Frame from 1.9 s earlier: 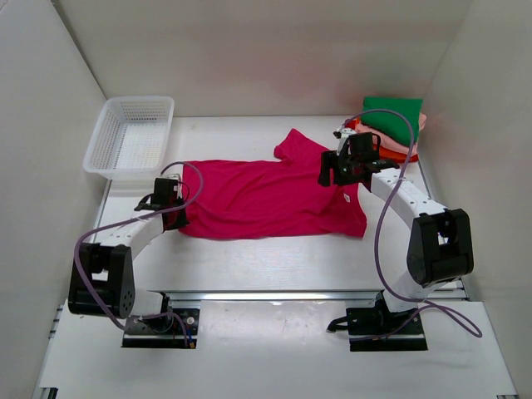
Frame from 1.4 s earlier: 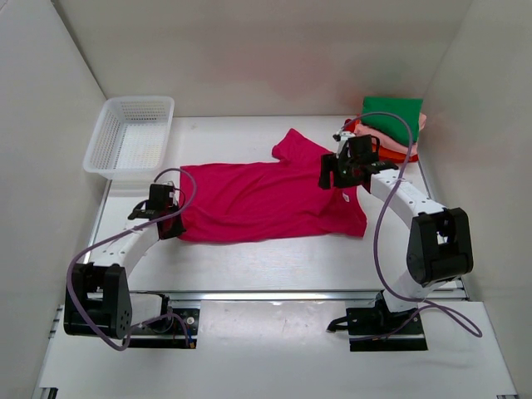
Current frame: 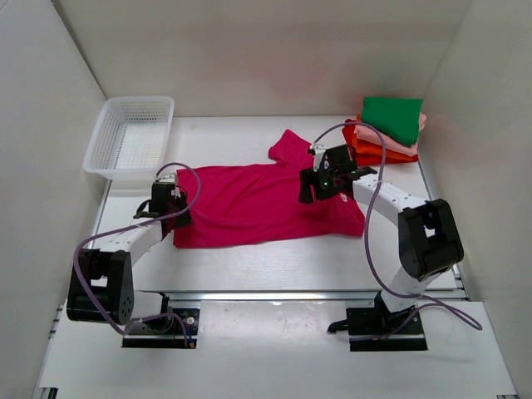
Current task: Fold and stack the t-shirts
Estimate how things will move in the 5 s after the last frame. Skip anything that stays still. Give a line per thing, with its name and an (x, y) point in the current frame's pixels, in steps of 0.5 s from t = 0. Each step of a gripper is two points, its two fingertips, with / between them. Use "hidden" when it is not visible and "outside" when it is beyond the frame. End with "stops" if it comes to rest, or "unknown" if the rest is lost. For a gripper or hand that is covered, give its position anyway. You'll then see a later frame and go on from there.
magenta t-shirt: (271, 199) (271, 199) (271, 199) (271, 199) (271, 199) (271, 199) (271, 199) (271, 191) (271, 155) (259, 152) (270, 158)
robot's left gripper: (180, 220)/(189, 218) (181, 218)/(189, 216) (180, 219)/(189, 216) (185, 216)/(185, 216) (184, 204)/(184, 204) (183, 207)/(183, 207) (183, 208)/(183, 208) (180, 205)/(180, 205) (154, 138)/(154, 138) (122, 95)/(122, 95) (164, 100)/(164, 100)
robot's right gripper: (300, 199)/(315, 195) (306, 197)/(321, 193) (307, 197)/(322, 193) (315, 195)/(330, 192) (339, 197)/(355, 198) (332, 189)/(345, 191) (330, 183)/(341, 185) (337, 184)/(338, 184) (388, 98)/(391, 98) (409, 84)/(412, 82) (367, 62)/(370, 61)

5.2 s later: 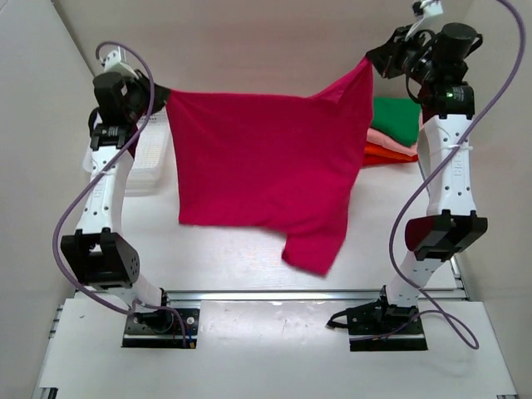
magenta t-shirt: (274, 161) (289, 87) (270, 148) (268, 197) (268, 209) (269, 204) (269, 203) (268, 206) (267, 204) (267, 202) (267, 199)
robot's left gripper: (167, 88)/(167, 88) (153, 80)/(153, 80) (190, 195)/(190, 195) (193, 241)/(193, 241) (192, 249)/(192, 249) (187, 245)/(187, 245) (186, 243)/(186, 243) (183, 243)/(183, 243) (181, 244)/(181, 244) (177, 242)/(177, 242) (177, 241)/(177, 241)
robot's right gripper: (368, 52)/(370, 51) (399, 32)/(401, 31) (344, 181)/(346, 181) (332, 250)/(334, 250) (342, 232)/(343, 232) (372, 214)/(374, 214) (367, 214)/(369, 215) (346, 219)/(348, 219) (342, 206)/(344, 206) (340, 195)/(342, 195) (336, 181)/(338, 181)

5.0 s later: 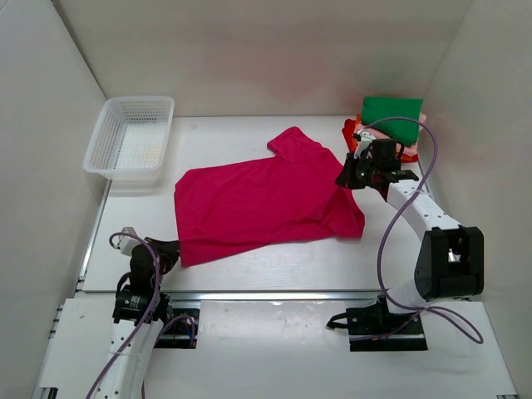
robot's left gripper: (177, 241)/(177, 241) (177, 243)/(177, 243) (177, 242)/(177, 241) (161, 216)/(174, 209) (184, 243)/(197, 240) (197, 258)/(208, 257) (193, 251)/(200, 250) (188, 246)/(195, 245) (184, 242)/(192, 241) (181, 202)/(191, 201) (183, 181)/(193, 179)
robot's right gripper: (336, 181)/(338, 181) (332, 175)/(334, 175) (323, 170)/(326, 170) (334, 169)/(352, 169) (350, 217)/(365, 219) (352, 223)/(366, 225) (370, 224)/(373, 225) (368, 219)/(381, 221) (344, 232)/(355, 233) (349, 232)/(360, 233) (333, 175)/(344, 175)

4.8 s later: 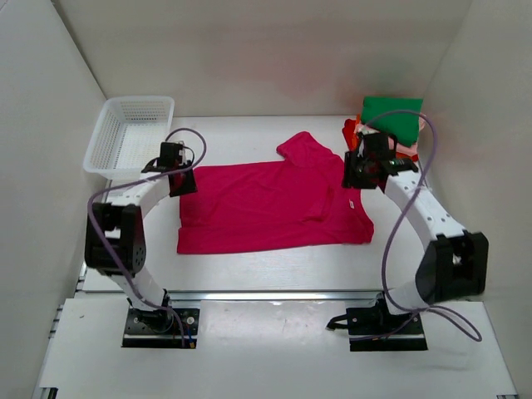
magenta t-shirt: (277, 202) (277, 202) (277, 202) (277, 202) (277, 202) (277, 202) (277, 202) (278, 203) (278, 209) (278, 218) (279, 220)
robot's left gripper: (184, 192)/(193, 190) (184, 179)/(194, 177) (189, 173)/(189, 173) (191, 177)/(191, 177) (192, 174)/(192, 174) (192, 175)/(192, 175) (191, 173)/(191, 173) (183, 177)/(183, 177) (188, 182)/(188, 182) (187, 201)/(187, 201) (189, 218)/(189, 218)
robot's right gripper: (343, 185)/(355, 185) (322, 158)/(332, 157) (317, 133)/(328, 133) (303, 140)/(321, 141) (302, 135)/(317, 137) (301, 135)/(310, 136) (307, 137)/(308, 137) (319, 128)/(321, 128) (330, 152)/(332, 152) (345, 178)/(347, 178) (343, 198)/(345, 198)

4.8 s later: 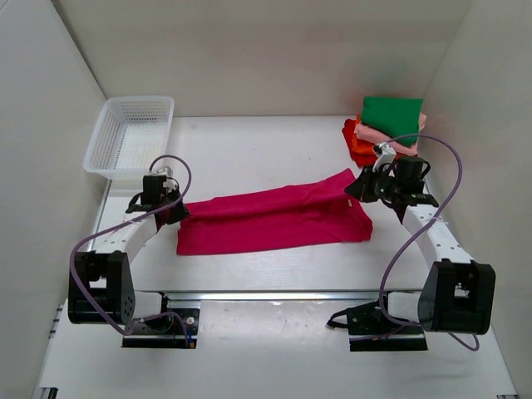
magenta t-shirt: (279, 219) (278, 220) (276, 222) (274, 222) (273, 223) (273, 223) (273, 221) (268, 212) (262, 212) (262, 217) (262, 217)
robot's left gripper: (188, 213)/(188, 213) (189, 220)/(189, 220) (187, 222)/(187, 222) (183, 213)/(195, 208) (223, 202)/(232, 201) (240, 202)/(248, 202) (228, 205)/(238, 204) (225, 219)/(233, 219) (244, 248)/(252, 248) (231, 199)/(239, 198) (251, 184)/(258, 183)
robot's right gripper: (345, 189)/(346, 189) (341, 208)/(342, 207) (340, 230)/(342, 230) (336, 234)/(338, 234) (334, 237)/(335, 236) (334, 215)/(336, 215) (333, 219)/(334, 219) (322, 186)/(323, 186) (287, 172)/(288, 171) (305, 146)/(320, 141) (289, 230)/(290, 230)

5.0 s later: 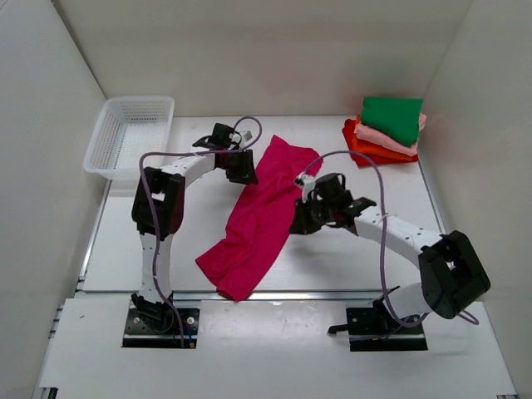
magenta t-shirt: (262, 217) (261, 216) (259, 213) (253, 205) (252, 200) (259, 198) (264, 195) stops
robot's left gripper: (251, 184)/(258, 183) (267, 174)/(273, 174) (267, 166)/(273, 165) (253, 156)/(259, 154) (252, 155)/(258, 152) (246, 152)/(252, 149) (255, 132)/(261, 128) (204, 176)/(210, 172) (205, 197)/(212, 194) (208, 203)/(214, 200) (229, 242)/(236, 242)
robot's right gripper: (289, 230)/(290, 230) (255, 271)/(256, 270) (276, 264)/(278, 263) (281, 256)/(282, 255) (252, 262)/(253, 261) (280, 253)/(281, 252) (281, 244)/(286, 240) (257, 257)/(263, 251) (253, 258)/(263, 250) (256, 254)/(262, 250) (267, 255)/(274, 252)

